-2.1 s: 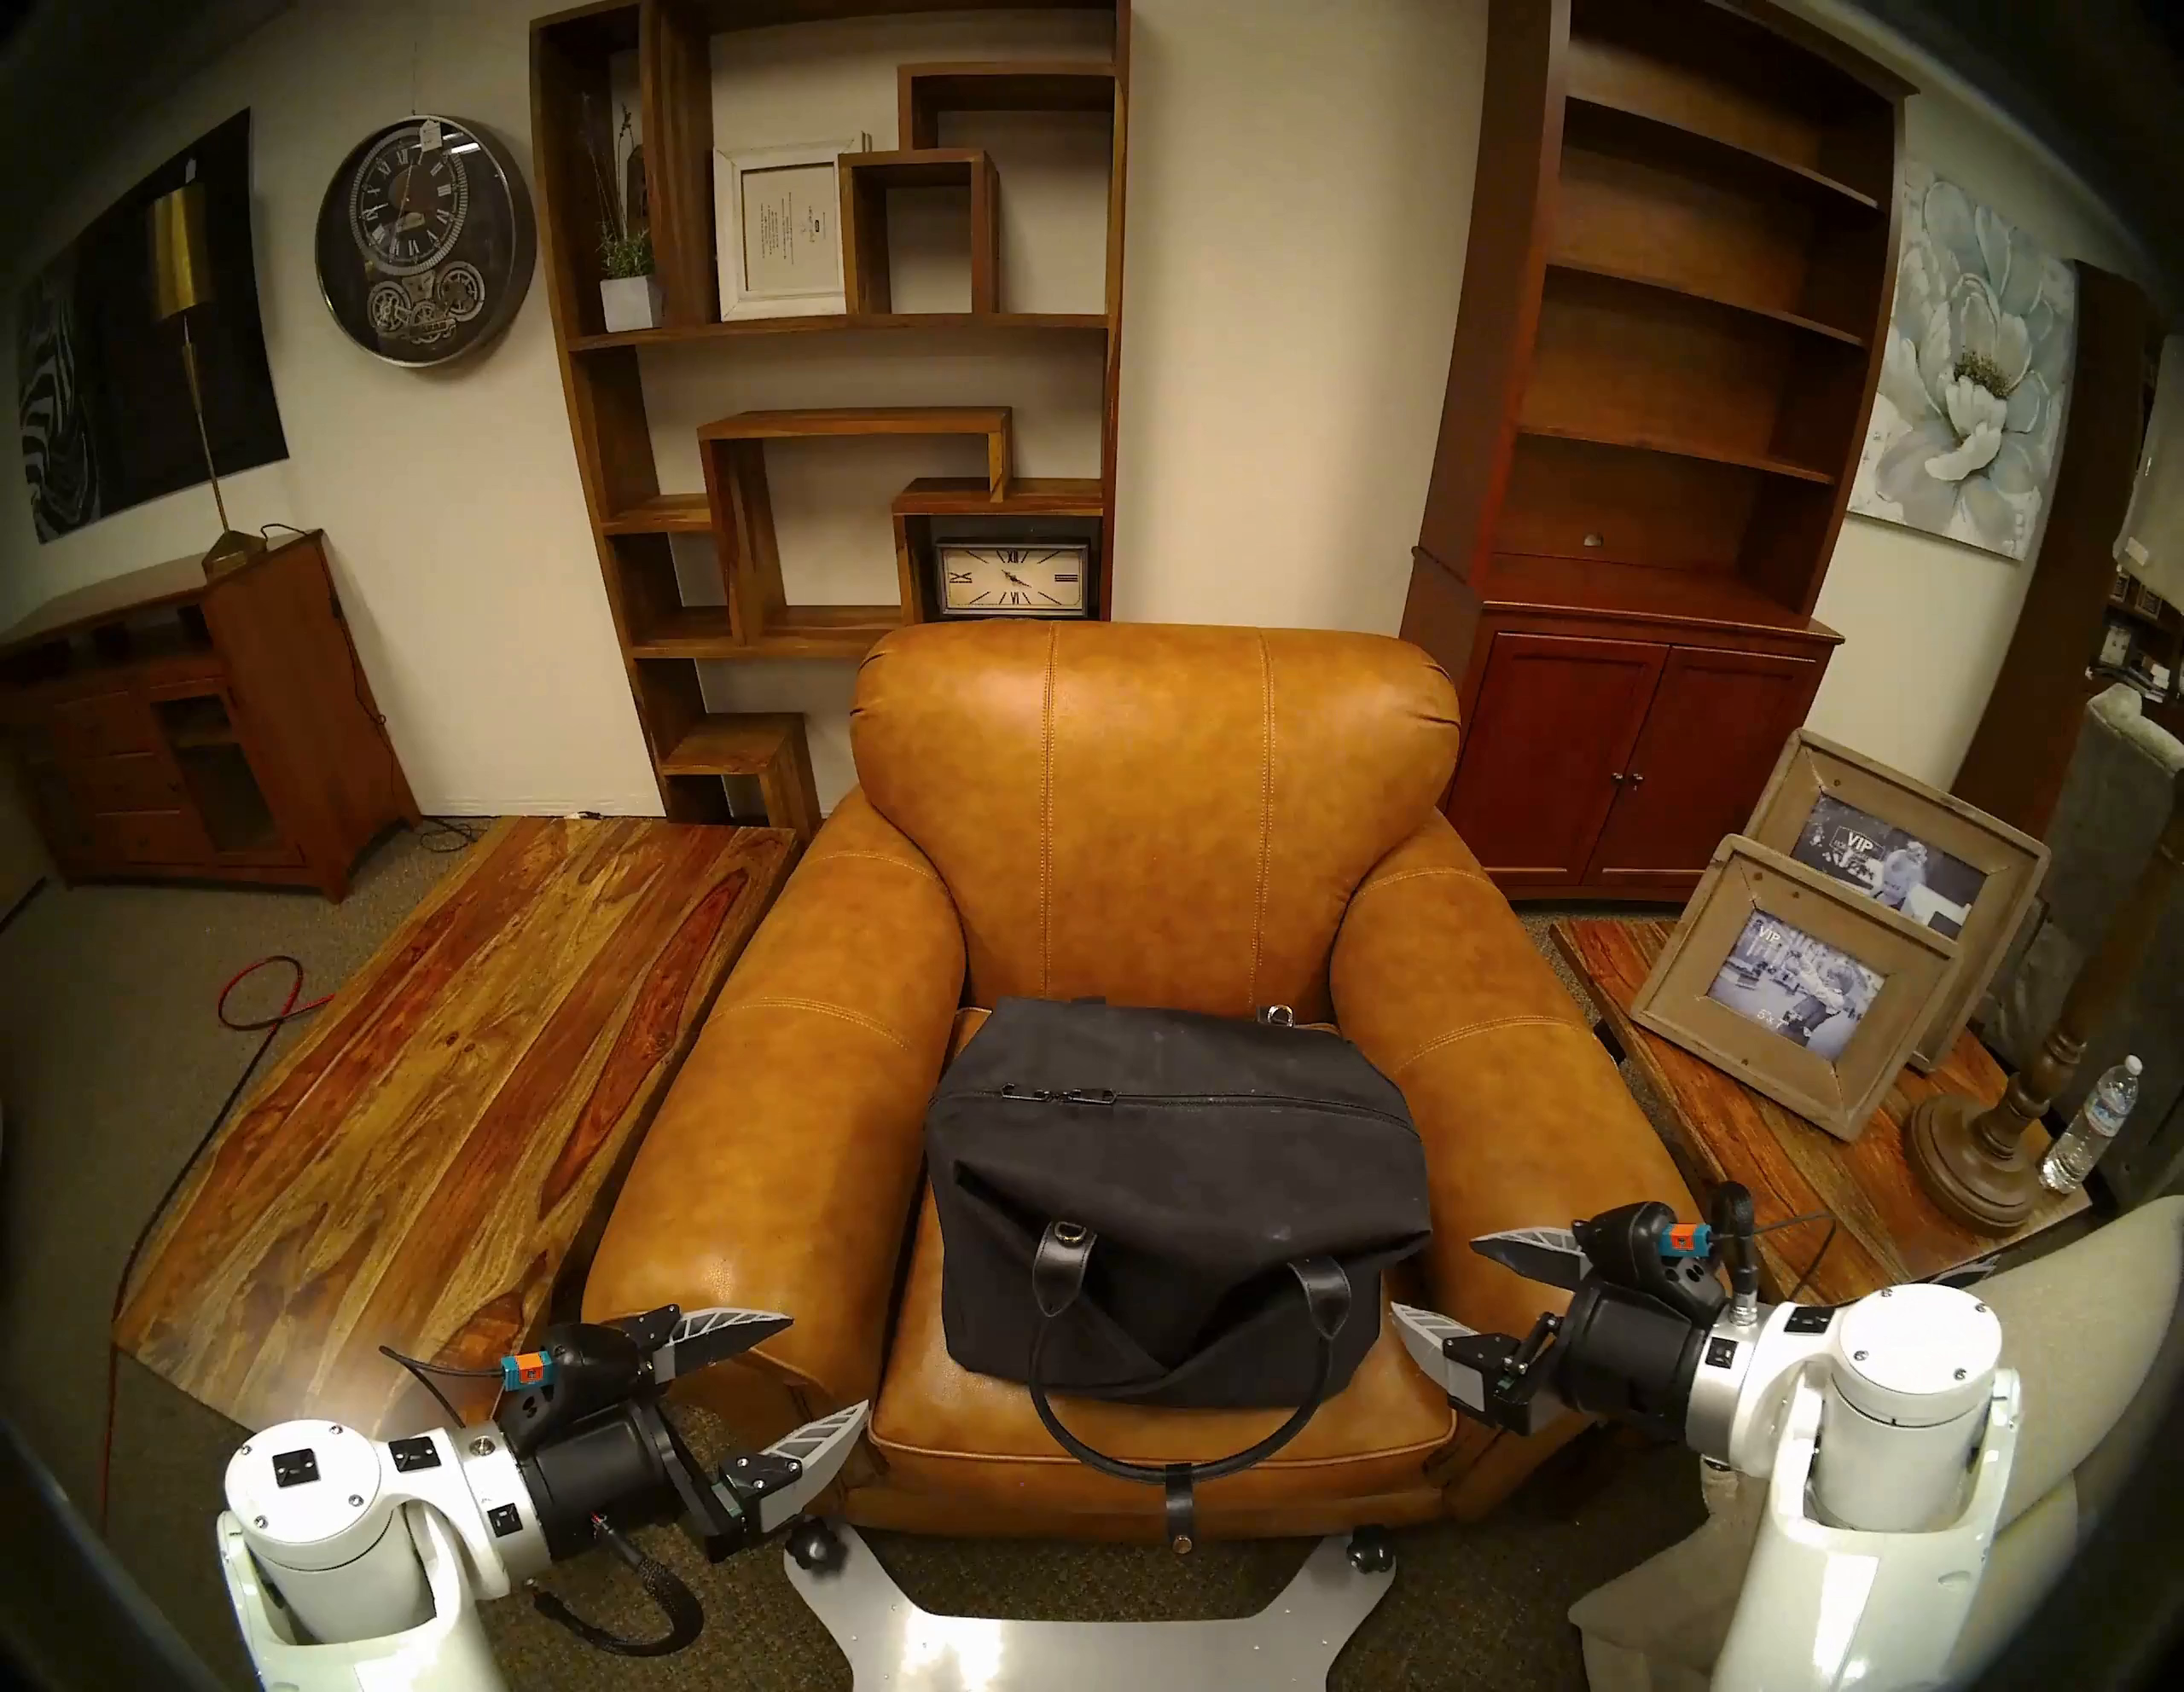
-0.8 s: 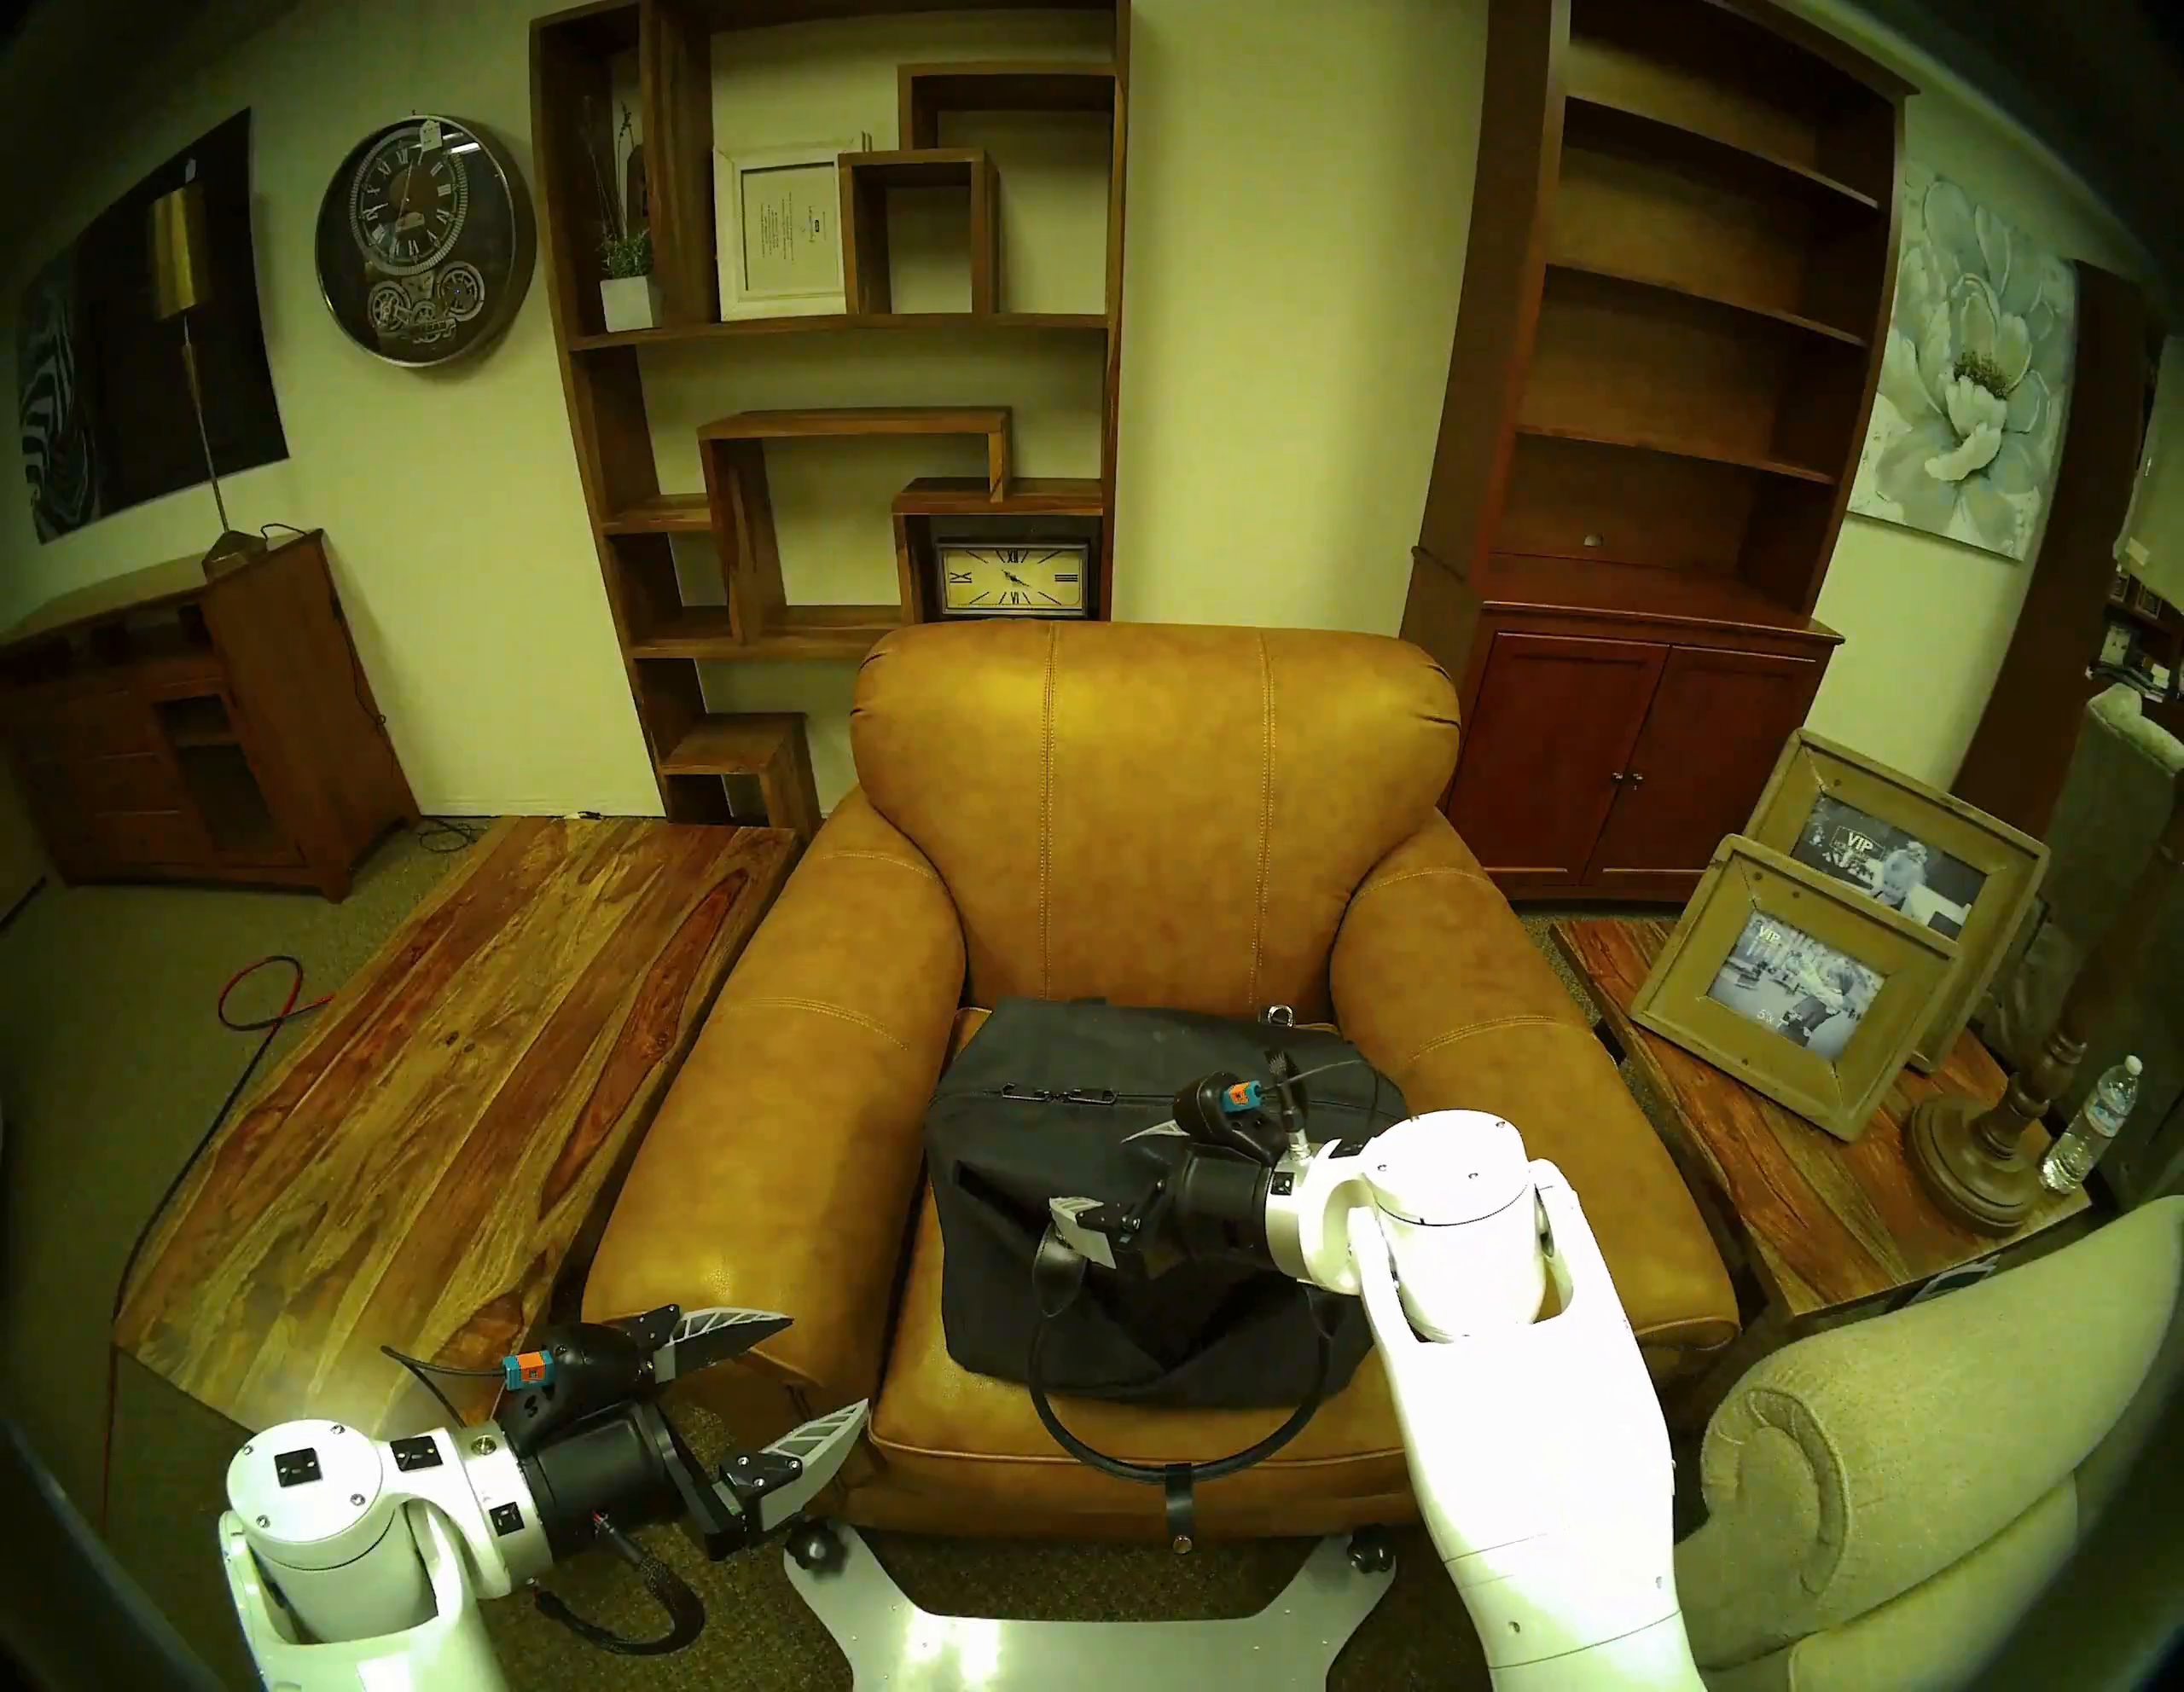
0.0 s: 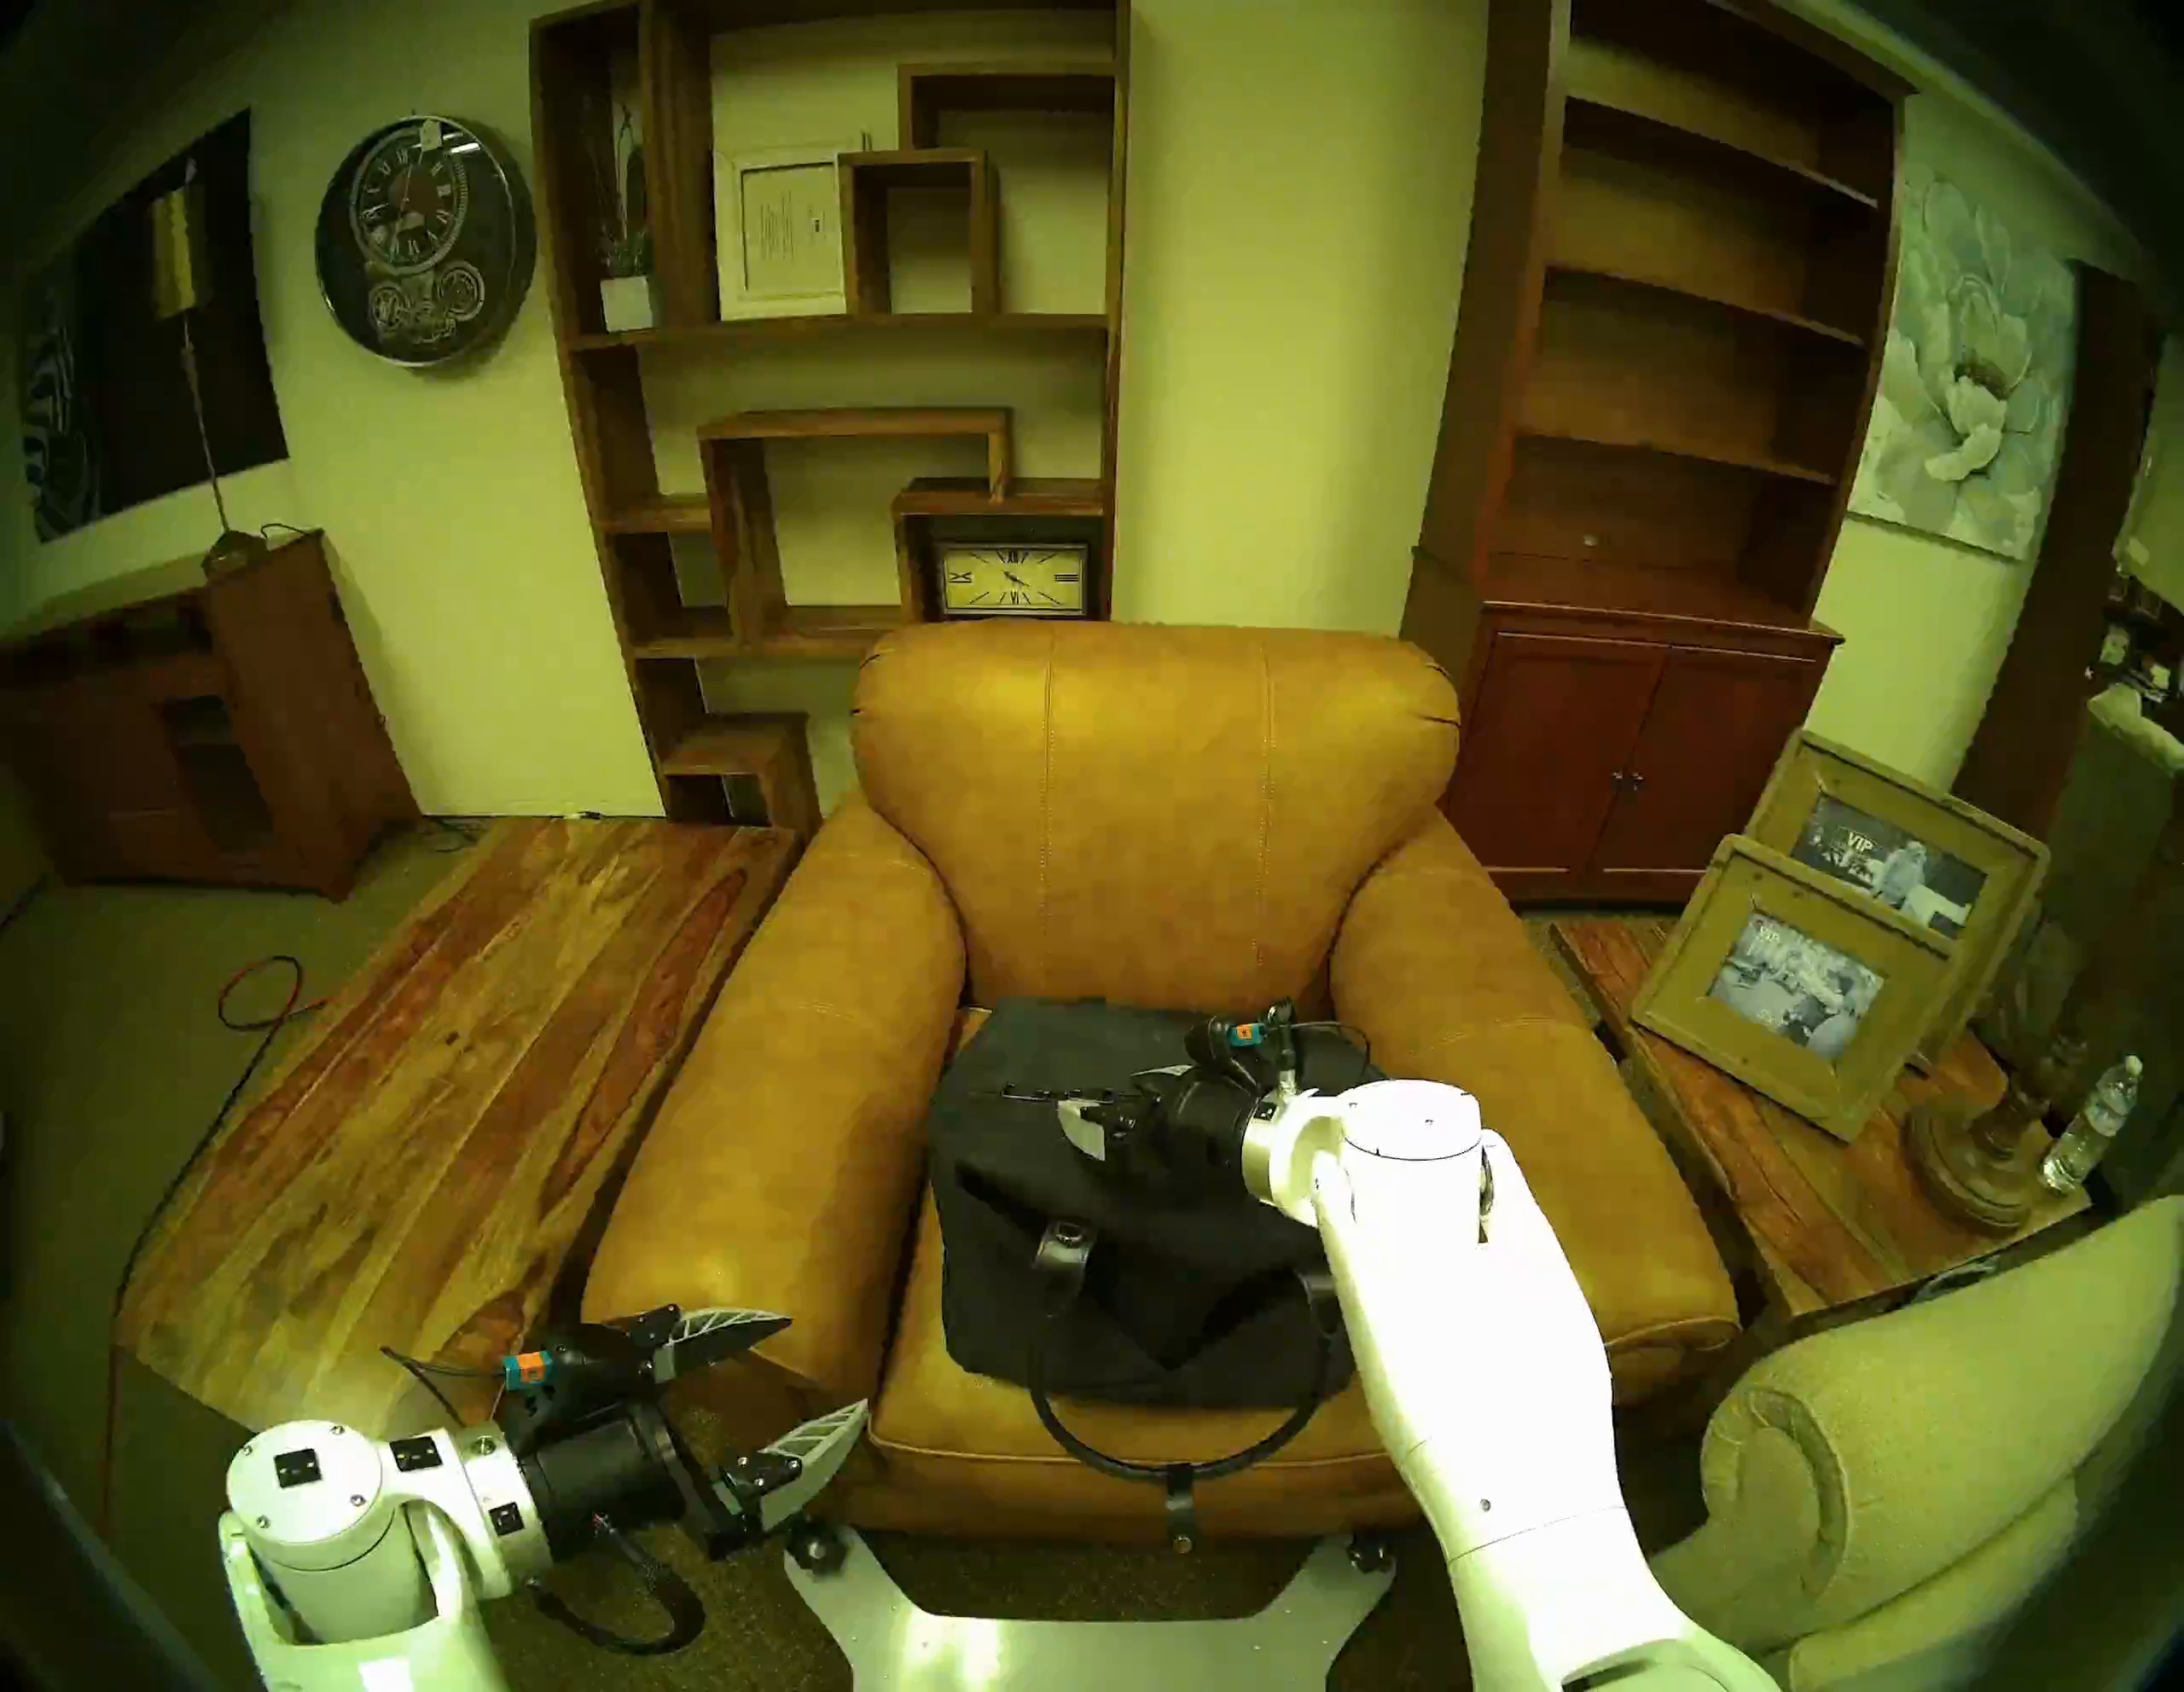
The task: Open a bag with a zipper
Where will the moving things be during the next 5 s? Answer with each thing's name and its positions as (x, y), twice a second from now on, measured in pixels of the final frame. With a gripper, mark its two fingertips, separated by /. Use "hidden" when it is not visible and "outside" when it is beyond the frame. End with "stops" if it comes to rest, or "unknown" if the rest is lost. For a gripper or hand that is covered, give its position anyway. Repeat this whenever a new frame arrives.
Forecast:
robot's left gripper: (788, 1349)/(864, 1426) (788, 1349)/(864, 1426) (788, 1349)/(864, 1426) (787, 1349)/(864, 1426) (787, 1349)/(864, 1426) (787, 1349)/(864, 1426) (787, 1349)/(864, 1426) (787, 1349)/(864, 1426) (787, 1349)/(864, 1426) (787, 1349)/(864, 1426) (856, 1299)/(932, 1379)
robot's right gripper: (1125, 1109)/(1054, 1137) (1127, 1118)/(1060, 1121) (1125, 1134)/(1051, 1140) (1129, 1140)/(1057, 1138) (1101, 1131)/(1029, 1127) (1103, 1135)/(1032, 1127) (1101, 1136)/(1032, 1126) (1092, 1140)/(1041, 1132) (1084, 1144)/(1049, 1138) (1082, 1147)/(1063, 1145) (1090, 1163)/(1087, 1163)

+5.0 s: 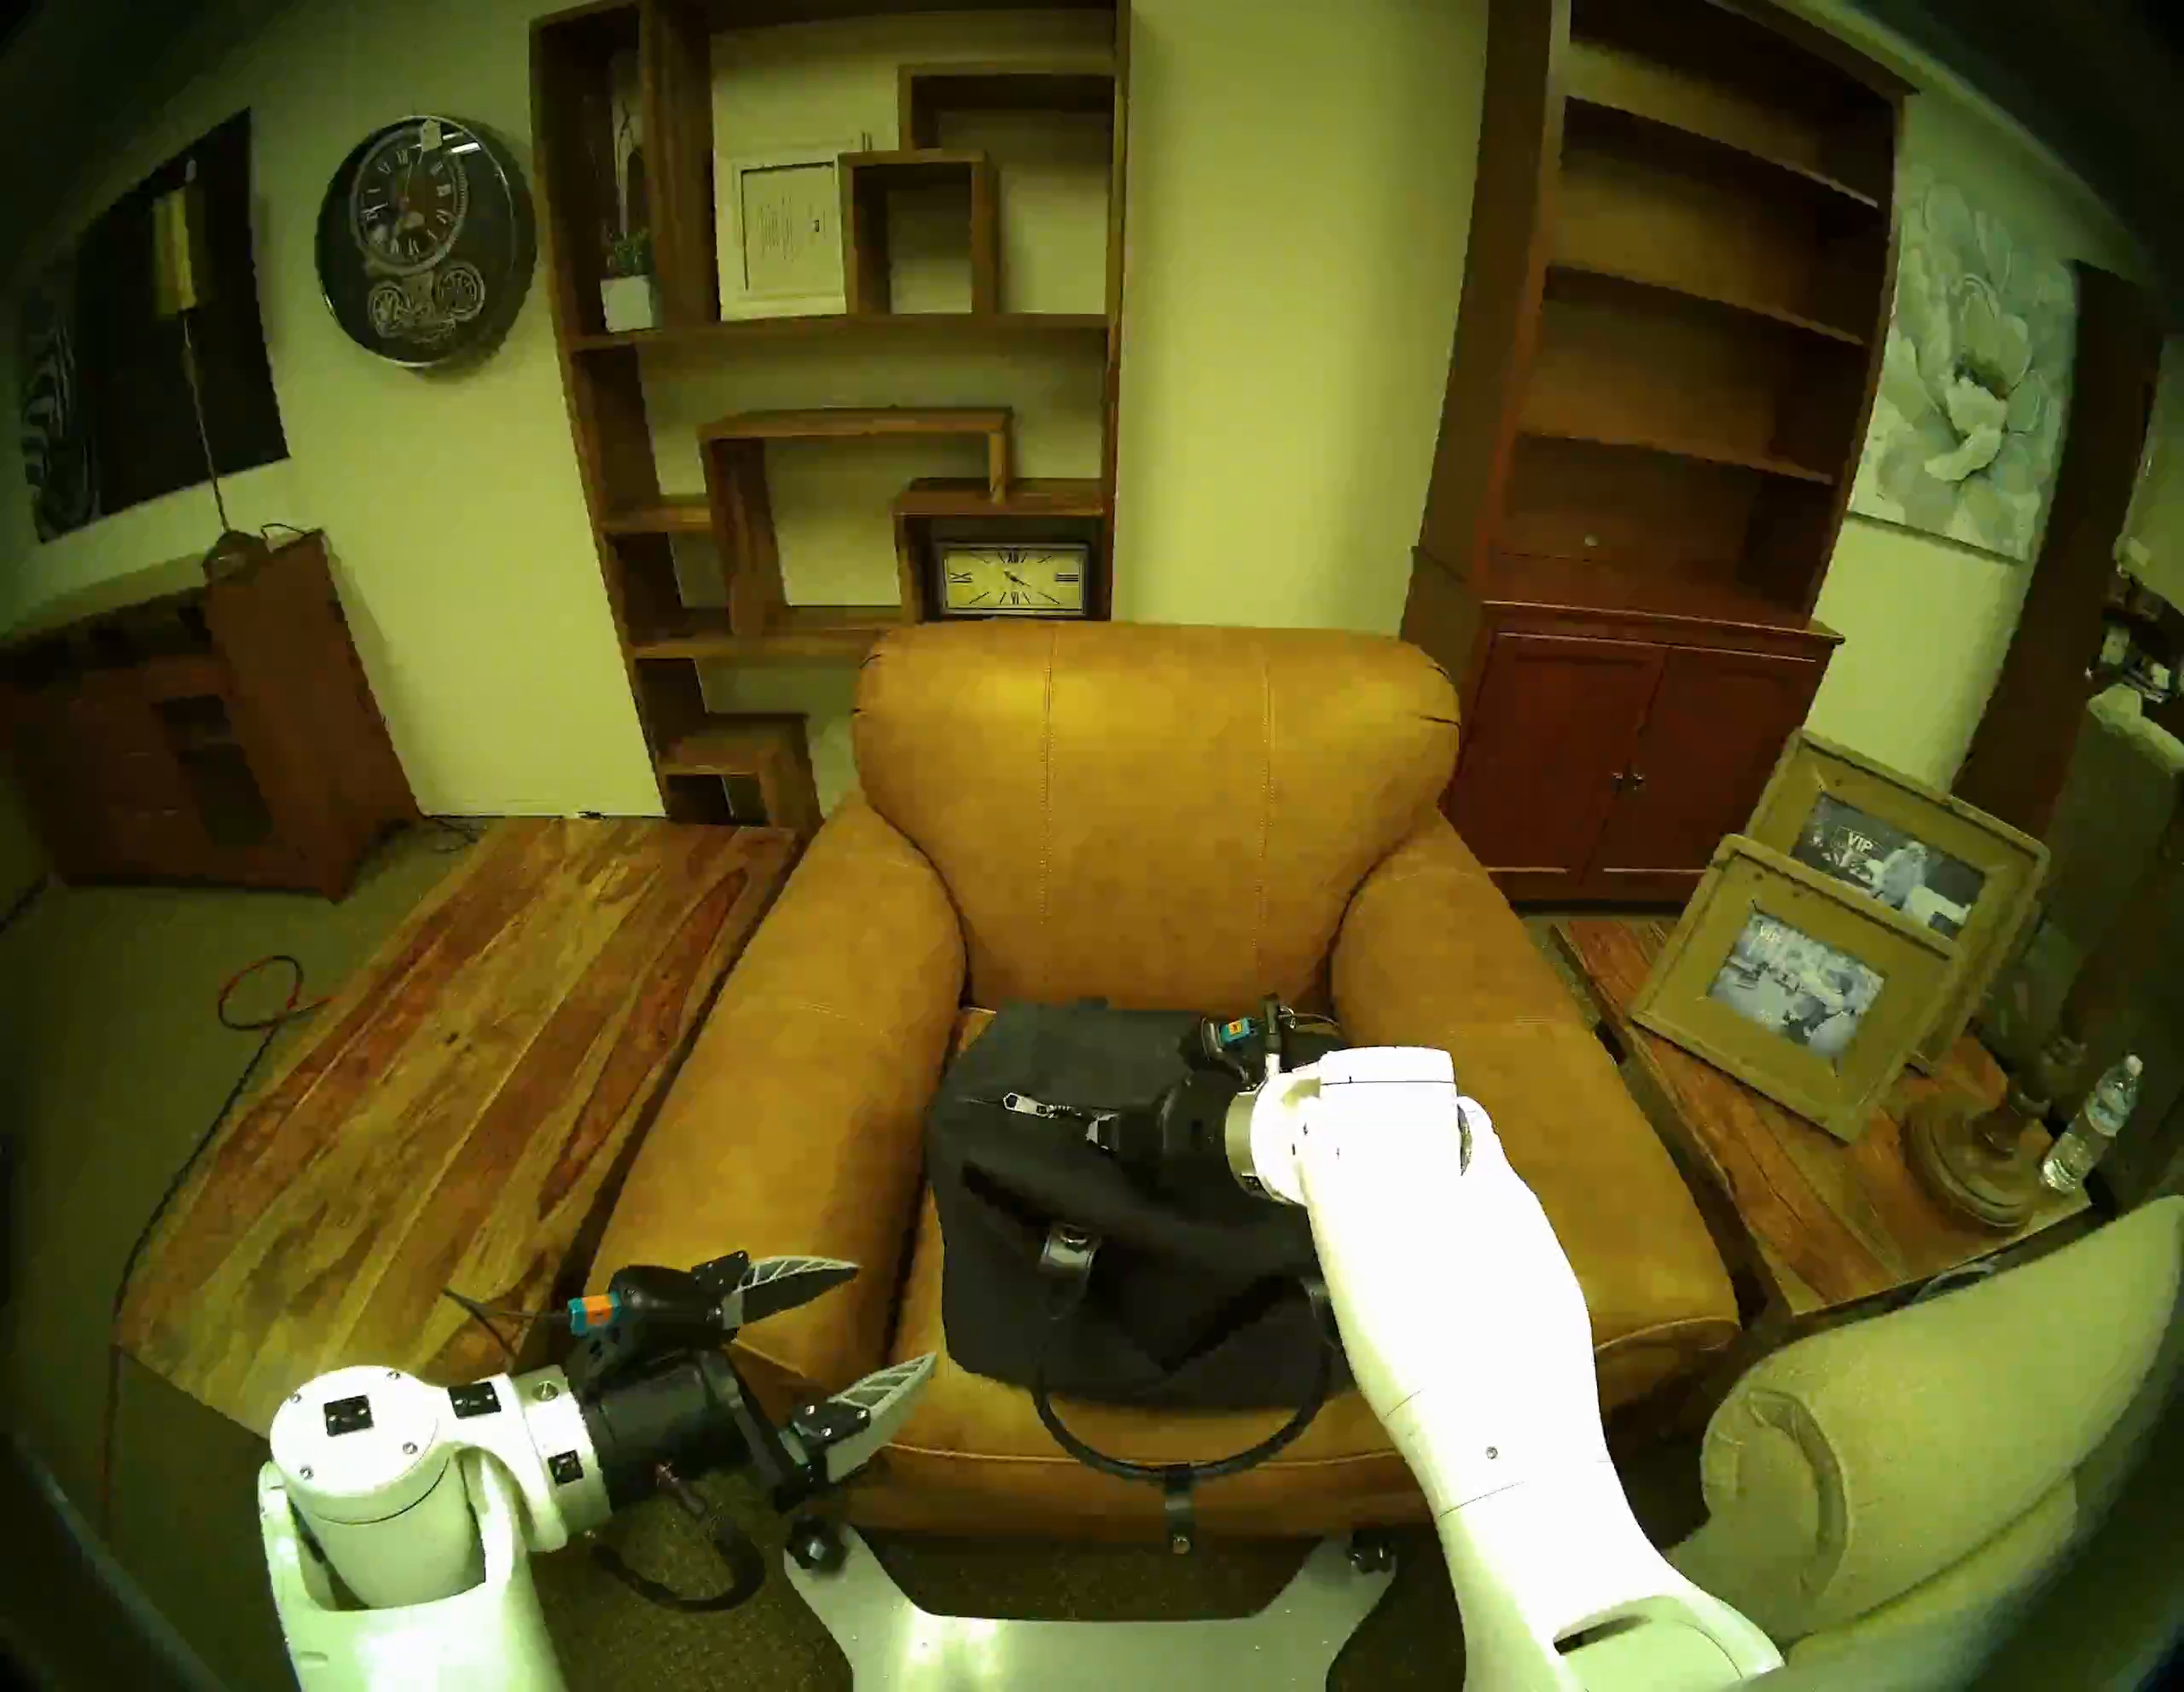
robot's left gripper: (856, 1299)/(932, 1379) (946, 1203)/(1022, 1263) (929, 1162)/(1001, 1170) (950, 1140)/(1022, 1133) (974, 1132)/(1044, 1128) (994, 1137)/(1060, 1132) (994, 1130)/(1062, 1129) (998, 1132)/(1066, 1132) (1010, 1135)/(1076, 1138) (1022, 1149)/(1088, 1154) (1025, 1156)/(1084, 1159)

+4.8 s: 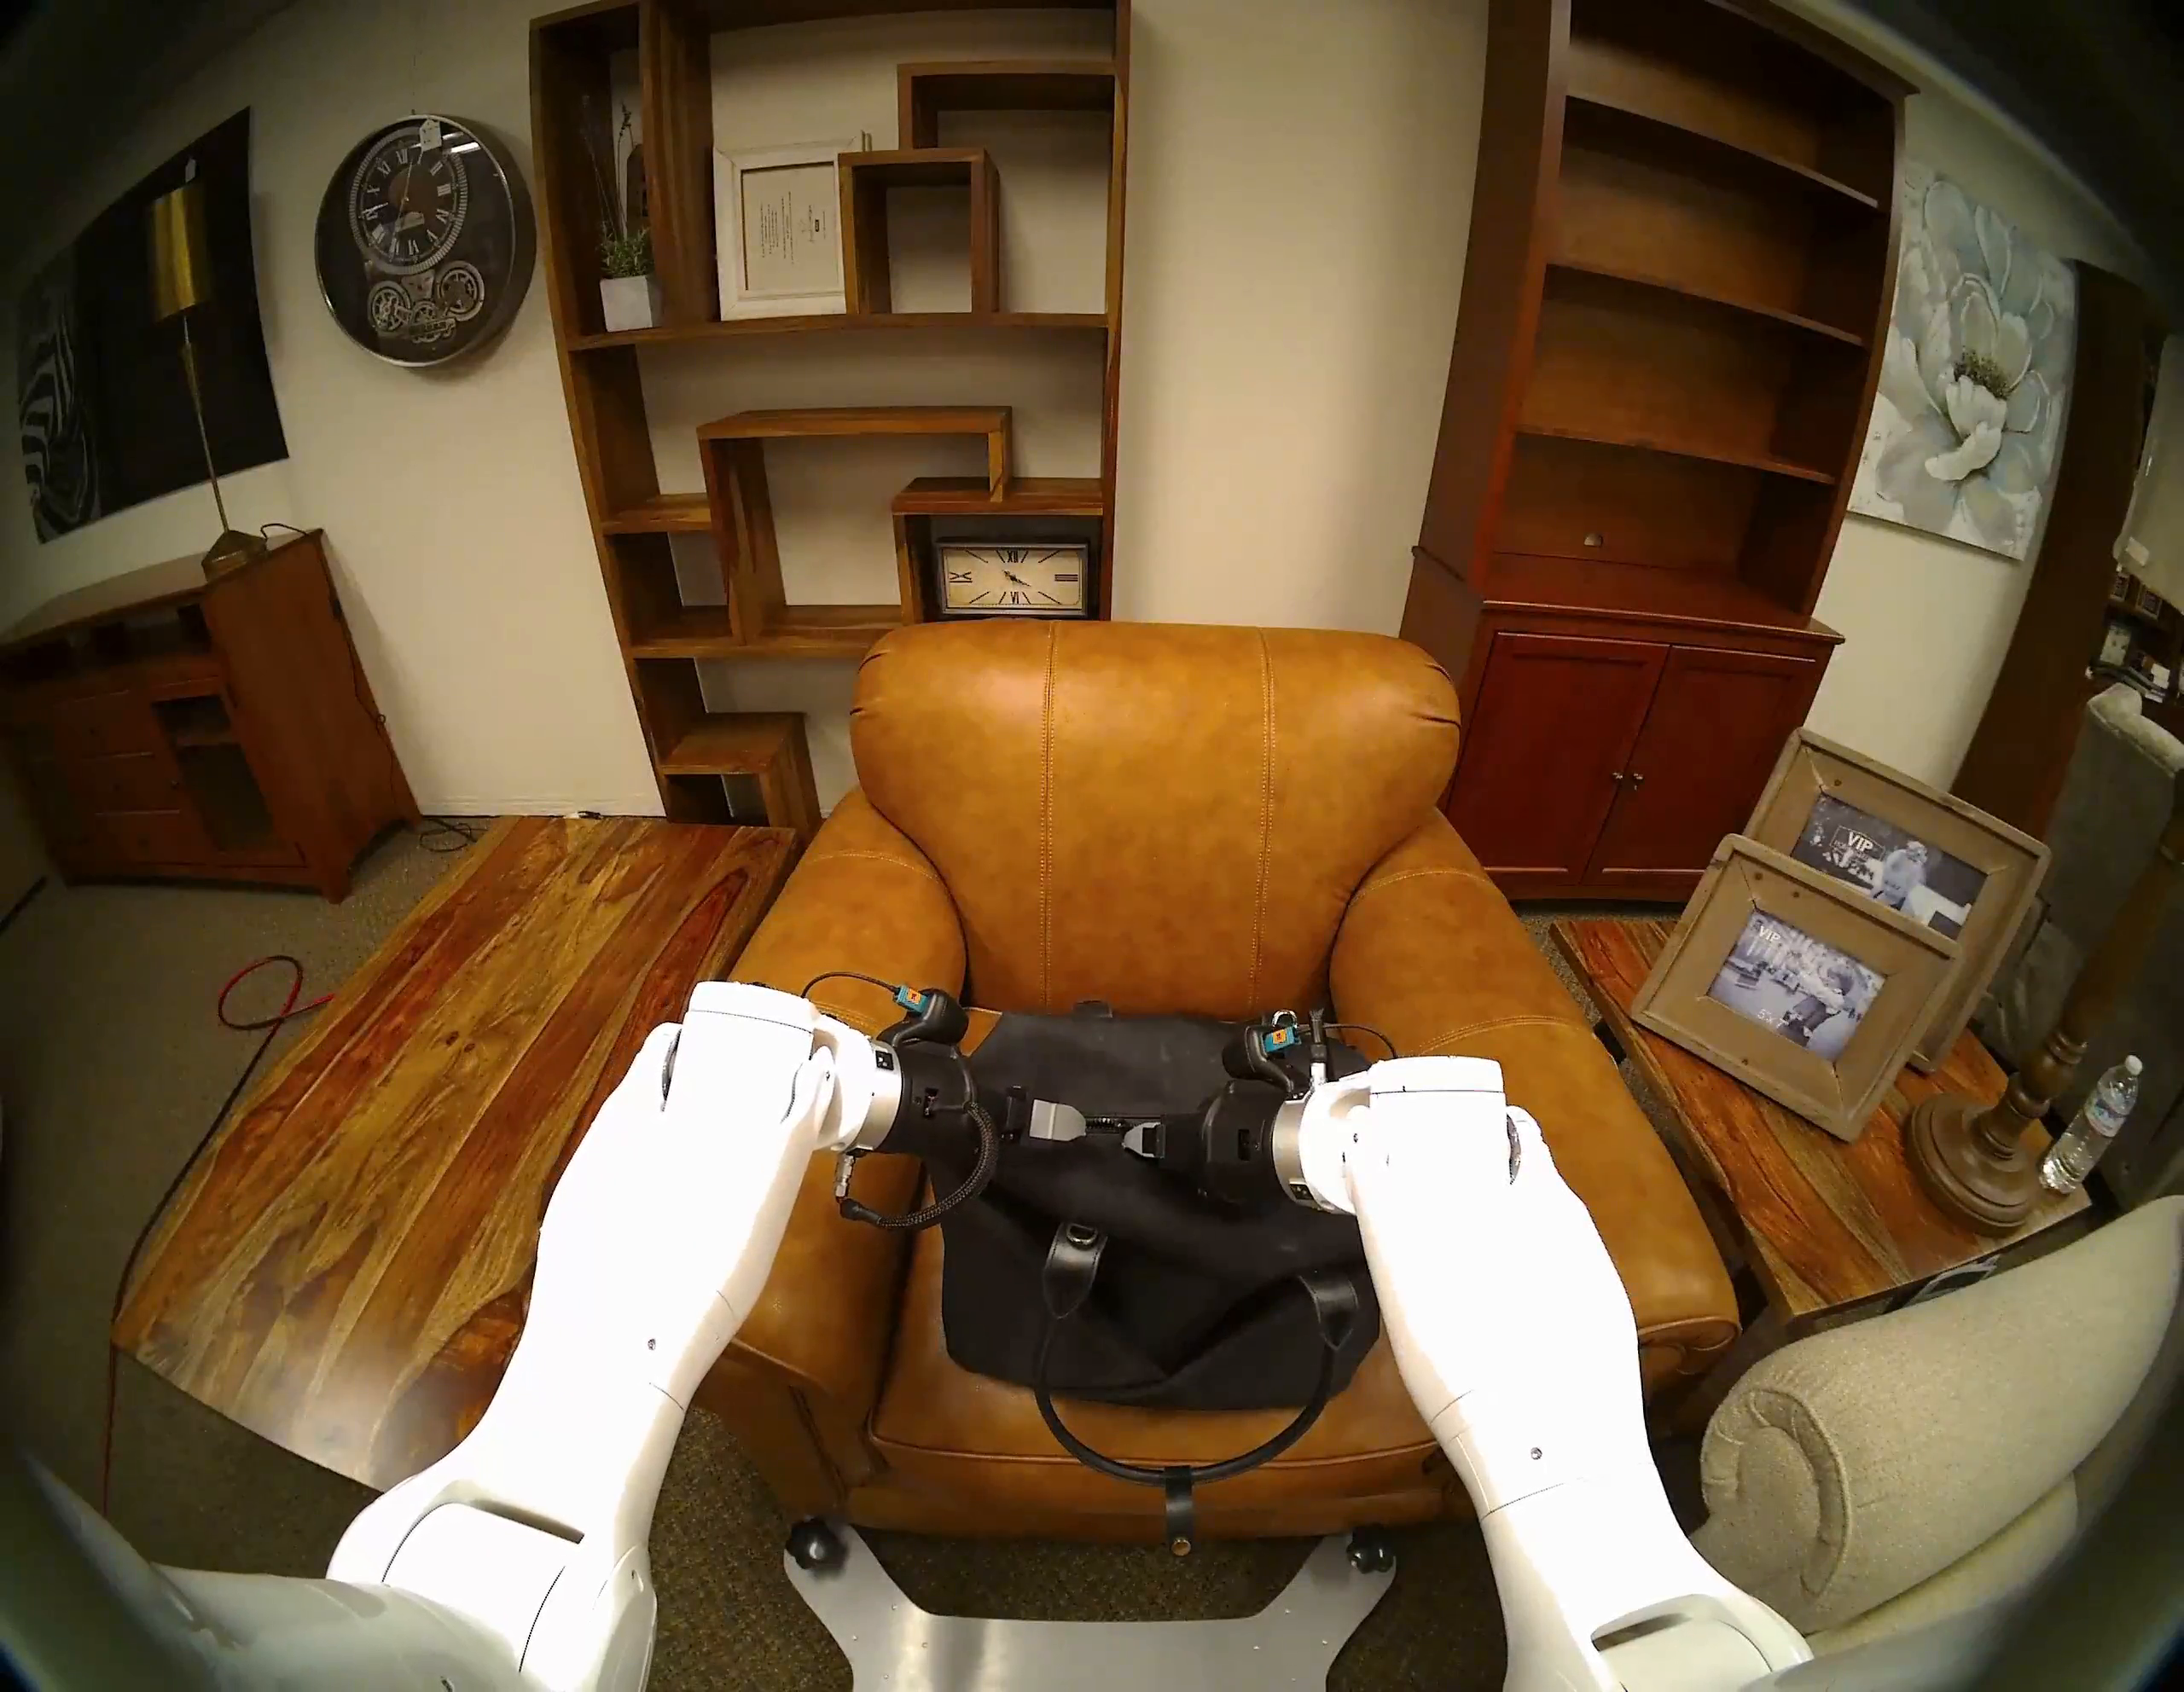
robot's left gripper: (1023, 1151)/(1085, 1156) (1037, 1167)/(1074, 1168) (1040, 1167)/(1067, 1168) (1015, 1162)/(1019, 1162) (969, 1161)/(973, 1162) (929, 1149)/(932, 1150) (906, 1150)/(910, 1151) (895, 1164)/(898, 1165) (890, 1182)/(893, 1183) (893, 1208)/(896, 1209) (904, 1210)/(906, 1211)
robot's right gripper: (1126, 1171)/(1123, 1171) (1126, 1169)/(1123, 1169) (1126, 1167)/(1123, 1167) (1147, 1157)/(1145, 1157) (1221, 1150)/(1218, 1150) (1323, 1153)/(1321, 1153) (1385, 1170)/(1383, 1170) (1430, 1173)/(1428, 1173) (1425, 1193)/(1423, 1194) (1414, 1212)/(1412, 1213) (1398, 1215)/(1396, 1215)

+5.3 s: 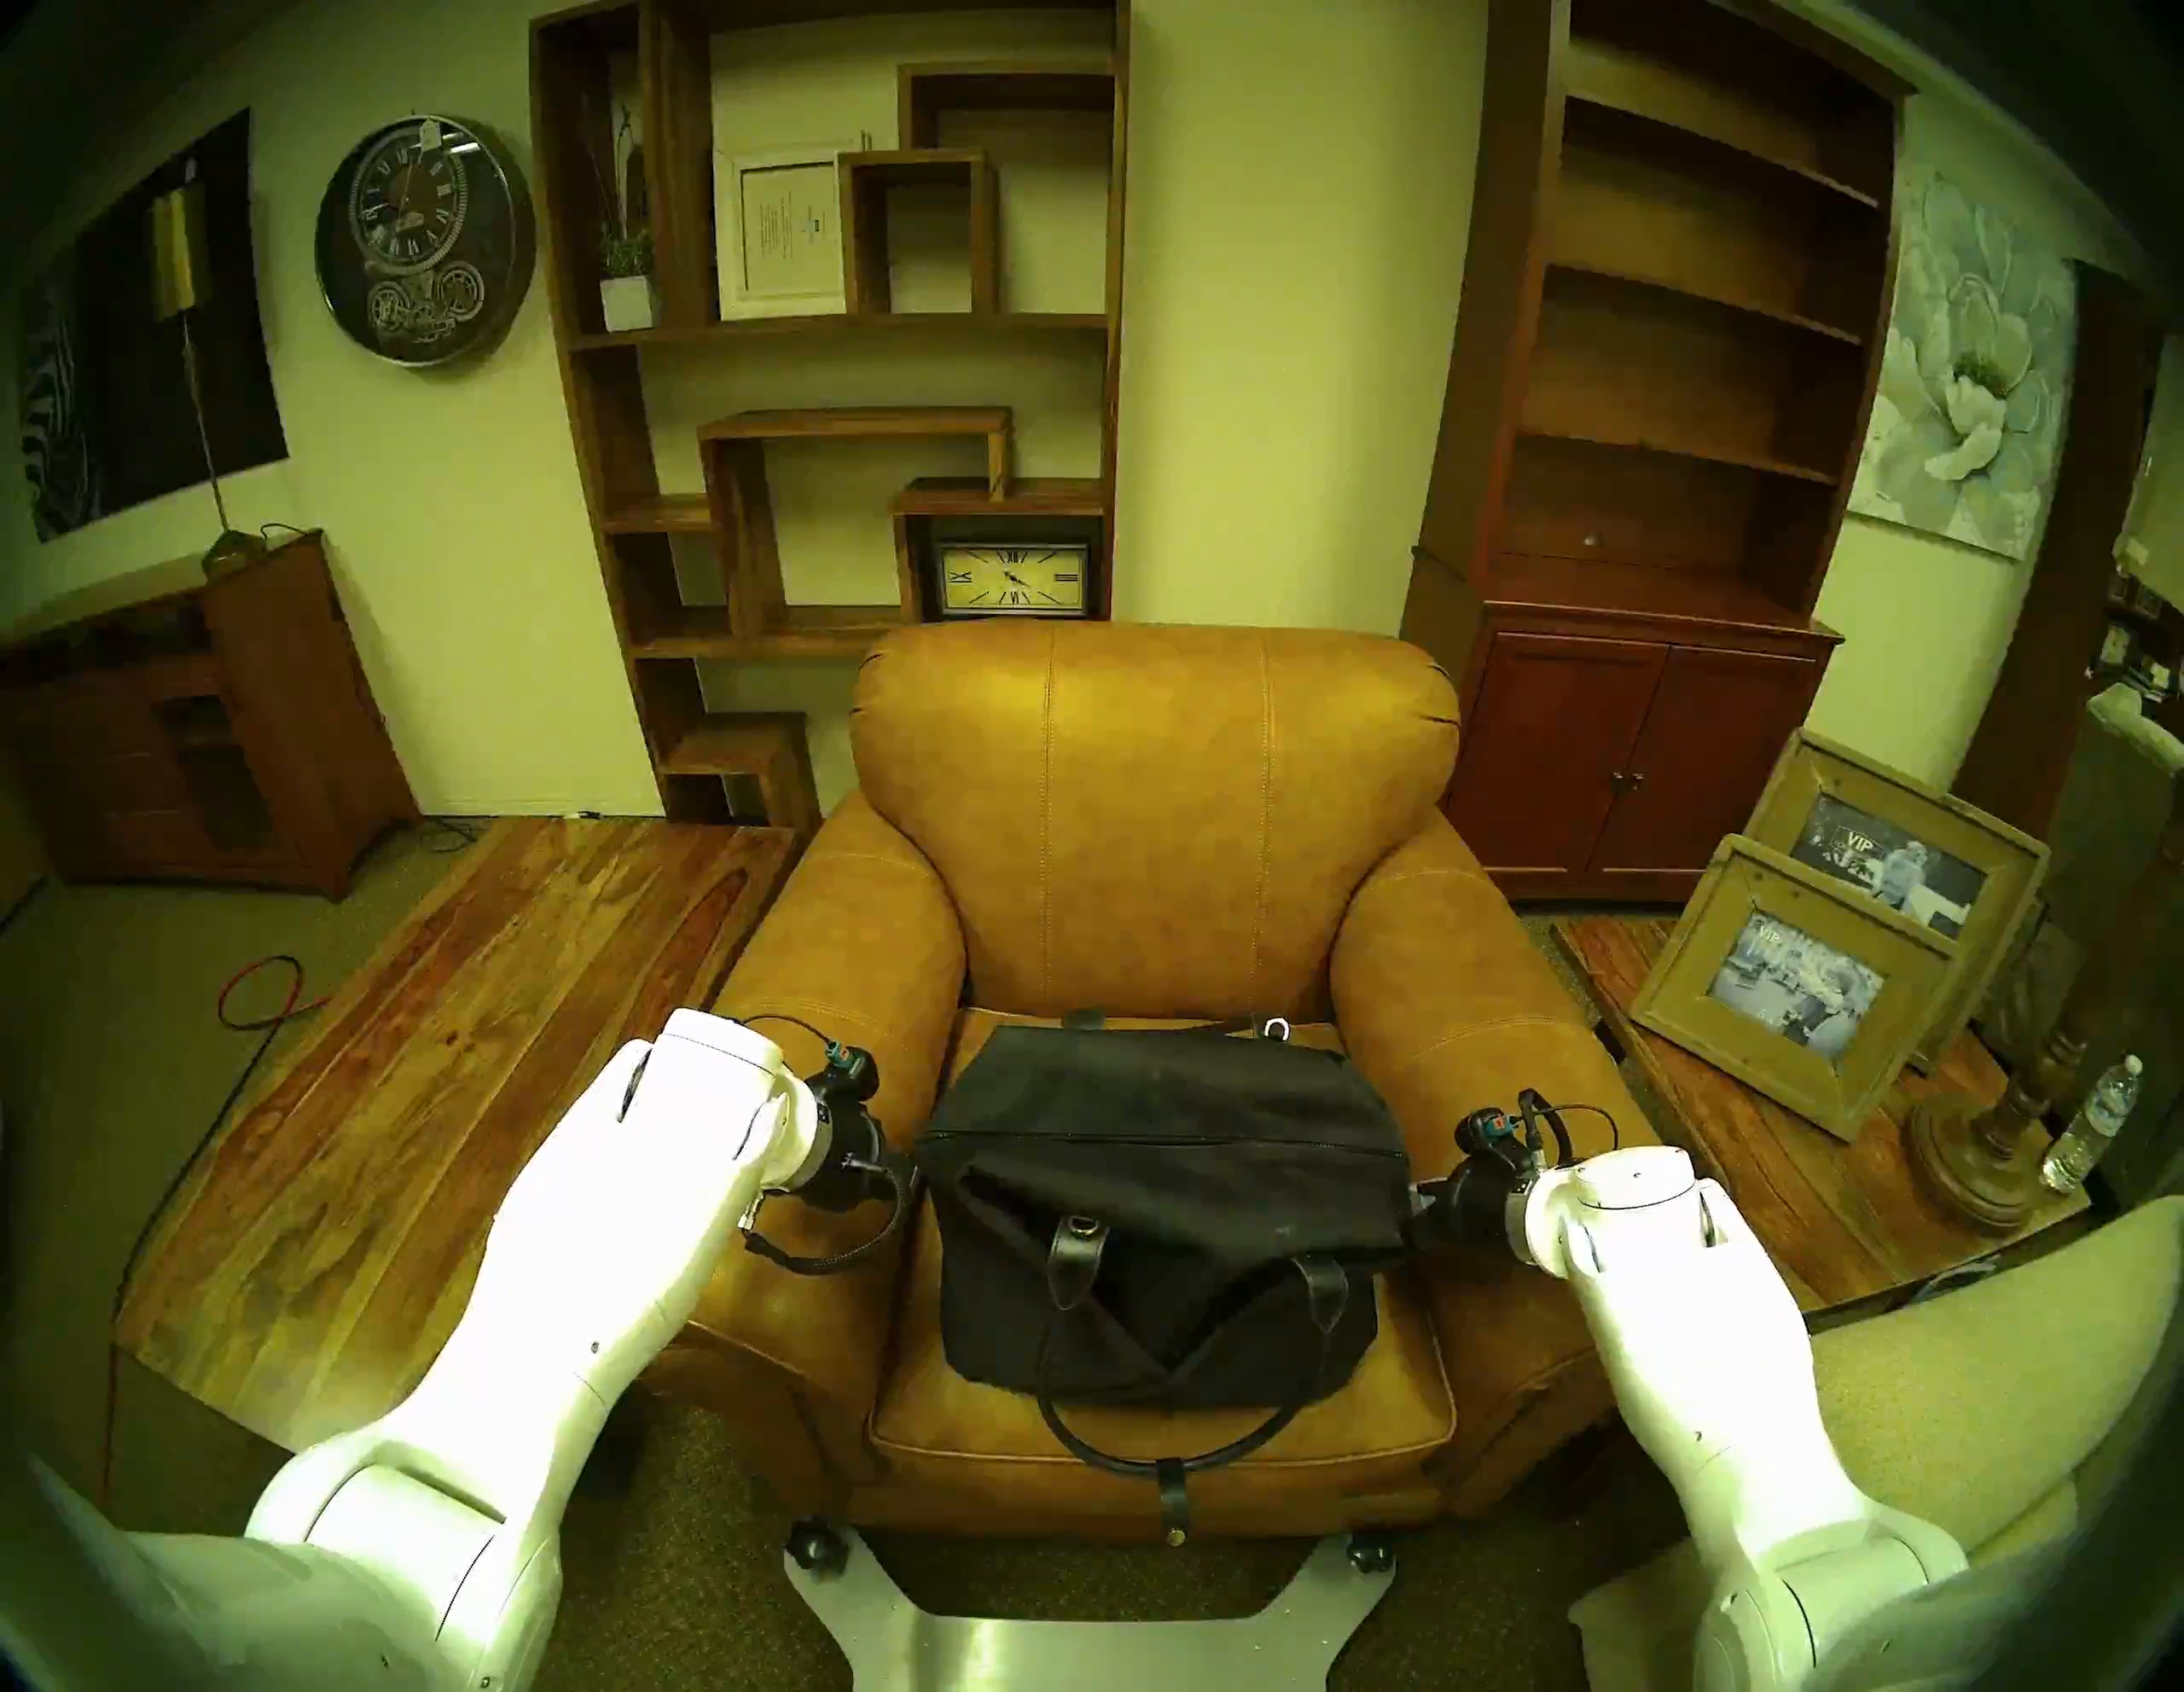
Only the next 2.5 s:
robot's left gripper: (905, 1215)/(907, 1215) (901, 1212)/(904, 1213) (828, 1196)/(901, 1213) (872, 1201)/(942, 1227) (941, 1235)/(1011, 1276) (998, 1253)/(1068, 1315)
robot's right gripper: (1395, 1219)/(1393, 1220) (1402, 1219)/(1399, 1220) (1511, 1171)/(1442, 1188) (1496, 1140)/(1428, 1163) (1428, 1159)/(1363, 1190) (1393, 1173)/(1329, 1215)

